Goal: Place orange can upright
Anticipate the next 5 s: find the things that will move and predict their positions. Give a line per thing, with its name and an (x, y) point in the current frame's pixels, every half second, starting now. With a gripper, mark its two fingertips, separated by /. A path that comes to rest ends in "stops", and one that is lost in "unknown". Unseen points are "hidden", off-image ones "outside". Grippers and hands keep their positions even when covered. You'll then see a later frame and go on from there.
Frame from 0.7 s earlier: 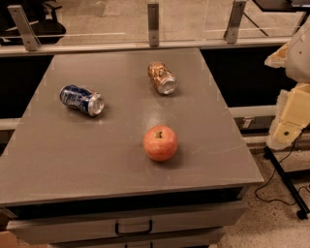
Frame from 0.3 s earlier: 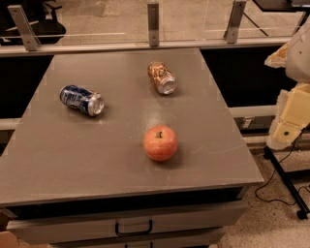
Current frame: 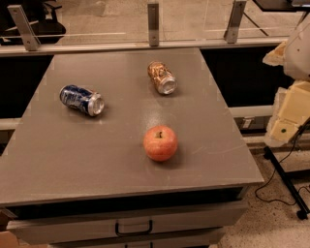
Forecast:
orange can: (162, 77) (162, 77) (162, 77) (162, 77) (162, 77) (162, 77) (162, 77) (162, 77) (162, 77) (166, 67) (171, 57)
robot gripper: (271, 143)/(264, 61) (223, 111)/(232, 45) (191, 92)/(208, 36) (170, 83)/(191, 34) (152, 78)/(180, 41) (139, 76)/(174, 50) (138, 79)/(176, 60) (140, 80)/(177, 68) (149, 78)/(172, 68) (151, 66)/(172, 56) (155, 54)/(169, 44)

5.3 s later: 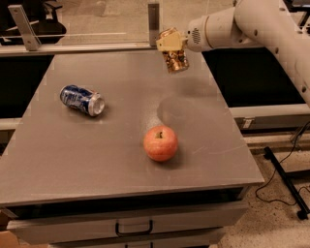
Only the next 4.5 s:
orange can: (173, 50) (175, 54) (174, 63) (174, 71) (176, 75) (177, 80) (181, 82) (184, 84) stops
robot gripper: (158, 46)/(167, 36) (161, 48)/(170, 38) (161, 59)/(170, 46) (162, 69)/(171, 54) (164, 74)/(173, 57) (167, 79)/(176, 61) (170, 88)/(177, 59) (175, 94)/(182, 53) (184, 93)/(195, 44) (199, 83)/(218, 36)

